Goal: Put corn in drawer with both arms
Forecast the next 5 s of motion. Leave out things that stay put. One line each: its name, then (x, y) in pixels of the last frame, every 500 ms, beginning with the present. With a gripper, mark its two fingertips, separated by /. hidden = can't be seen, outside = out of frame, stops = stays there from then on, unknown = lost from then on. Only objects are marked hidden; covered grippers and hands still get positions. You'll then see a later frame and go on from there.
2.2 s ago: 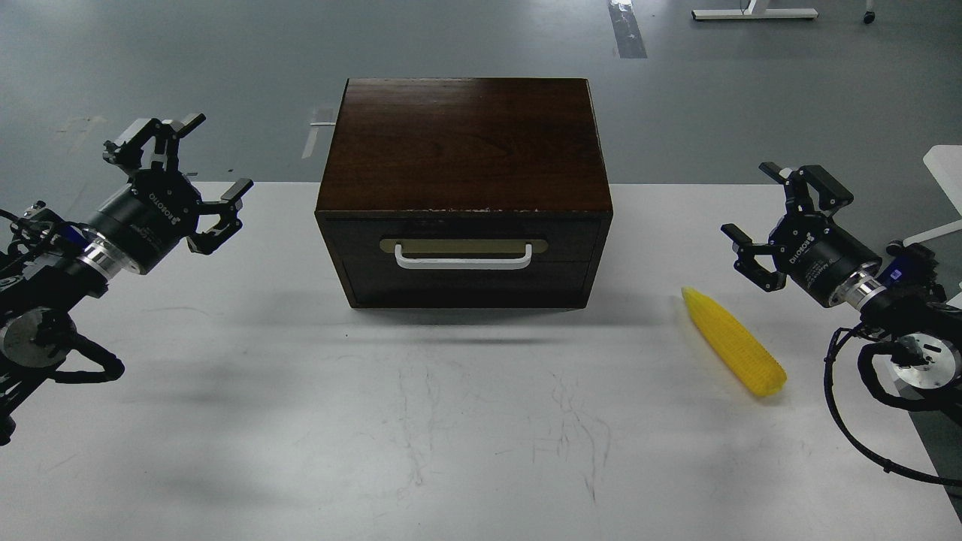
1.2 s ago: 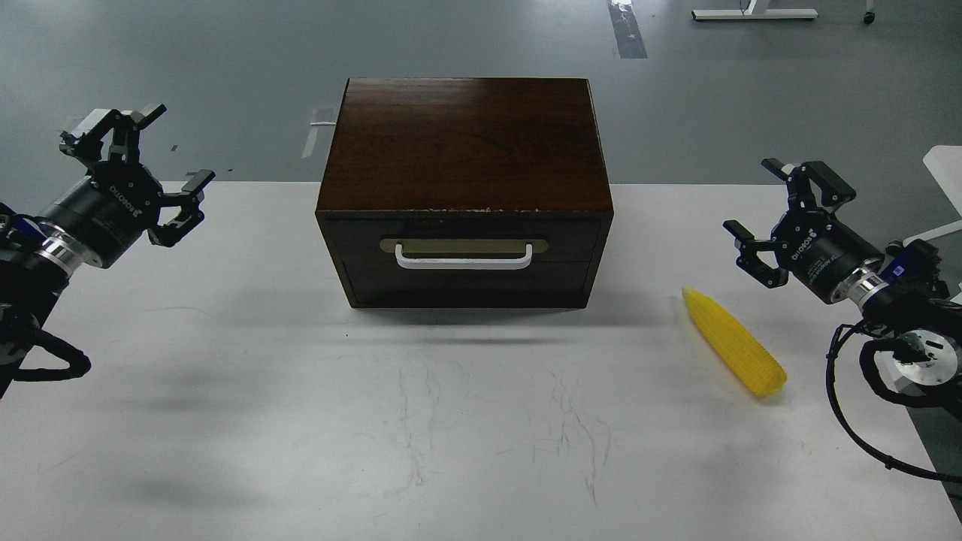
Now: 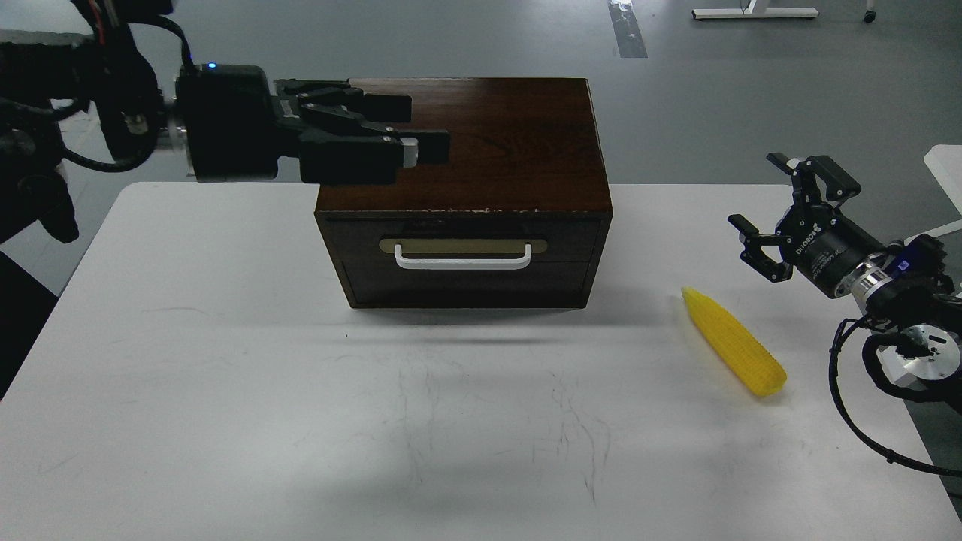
dark wooden drawer with white handle: (464, 242) (464, 242) (464, 242) (464, 242) (464, 242) (464, 242) (464, 242) (465, 250) (466, 261) (468, 269) (471, 273)
robot's left gripper: (449, 160)/(418, 127) (498, 305)/(486, 229) (485, 333)/(482, 261) (468, 323)/(462, 257) (457, 319)/(450, 254) (453, 326)/(446, 262) (451, 336)/(446, 272) (462, 362)/(461, 296) (468, 391)/(473, 321) (468, 413)/(476, 340) (469, 424)/(478, 350)

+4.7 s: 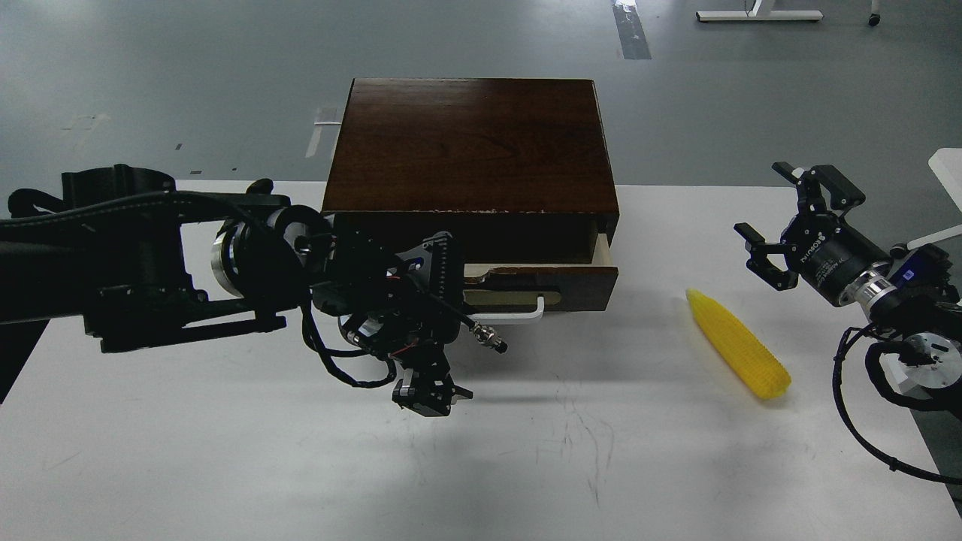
robot's left gripper: (469, 421)/(478, 347) (468, 421)/(476, 348) (467, 416)/(475, 344) (469, 415)/(478, 343) (456, 405)/(465, 335) (438, 391)/(451, 323) (438, 379)/(458, 311) (435, 375)/(456, 307) (473, 335)/(496, 253) (526, 193)/(493, 175) (277, 25)/(296, 98)
robot's right gripper: (785, 168)/(747, 224) (785, 168)/(747, 224) (784, 169)/(747, 225) (784, 171)/(746, 227) (783, 171)/(746, 227) (783, 173)/(746, 228) (772, 174)/(735, 229) (772, 174)/(735, 229) (774, 175)/(737, 230) (781, 179)/(745, 234) (799, 183)/(771, 240)

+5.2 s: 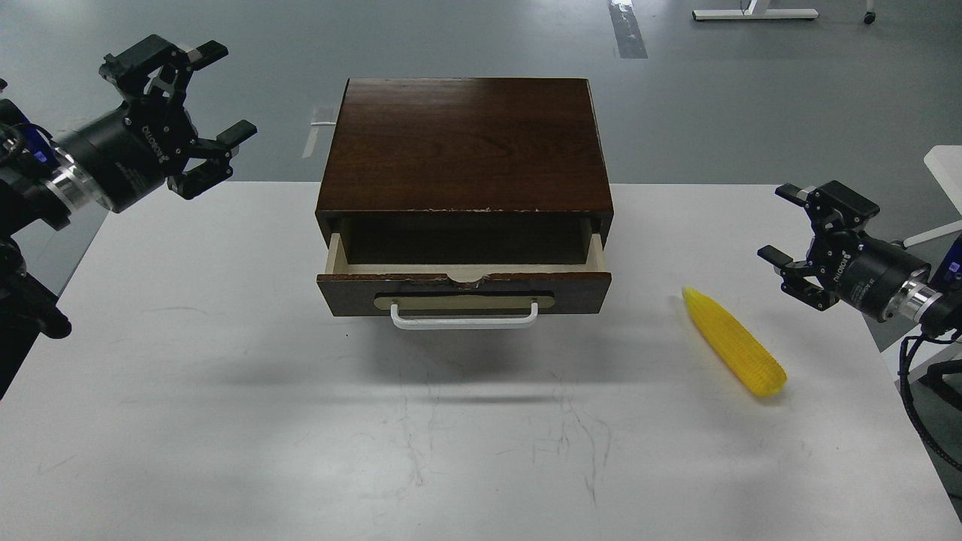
yellow corn cob: (735, 343) (735, 343) (735, 343) (735, 343) (734, 338) (701, 152) (512, 113) (444, 173) (449, 213) (458, 234) (468, 239)
robot's left gripper: (226, 52)/(257, 125) (174, 115)/(217, 179) (180, 121)/(226, 183) (178, 117)/(225, 180) (176, 114)/(223, 177) (171, 110)/(219, 173) (168, 103)/(217, 166) (156, 101)/(206, 165) (149, 100)/(200, 164) stops
robot's right gripper: (788, 191)/(769, 248) (763, 244)/(789, 277) (735, 319)/(781, 321) (720, 340)/(757, 336) (743, 347)/(743, 347) (721, 177)/(722, 177) (532, 117)/(532, 116) (469, 186)/(469, 185) (487, 215)/(487, 212) (492, 242)/(493, 235) (504, 257)/(507, 234)

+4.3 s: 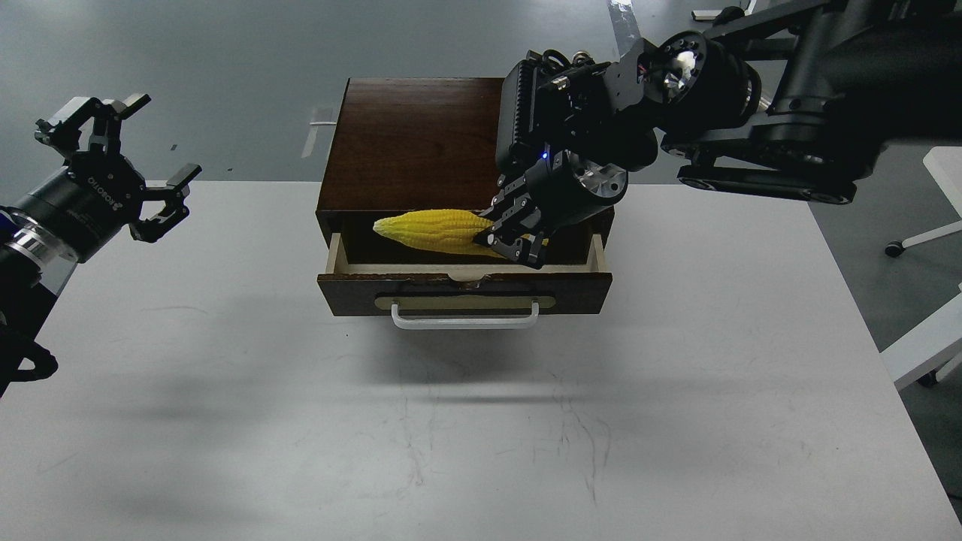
yellow corn cob: (455, 233) (465, 237) (475, 242) (480, 241) (487, 234) (490, 218) hidden hidden hidden hidden hidden
robot's left gripper: (149, 99)/(200, 164) (148, 100)/(199, 164) (148, 100)/(199, 164) (148, 100)/(199, 164) (148, 100)/(199, 164) (146, 100)/(197, 164) (149, 100)/(200, 164) (152, 102)/(203, 165) (167, 111)/(216, 173) (179, 117)/(227, 178) unknown
robot's right gripper: (488, 236)/(489, 232) (502, 256)/(504, 237) (504, 258)/(508, 232) (504, 263)/(509, 226) (505, 263)/(510, 226) (494, 250)/(501, 211) (425, 64)/(480, 41) outside/(654, 10) (778, 28)/(733, 93) (764, 114)/(720, 170) unknown

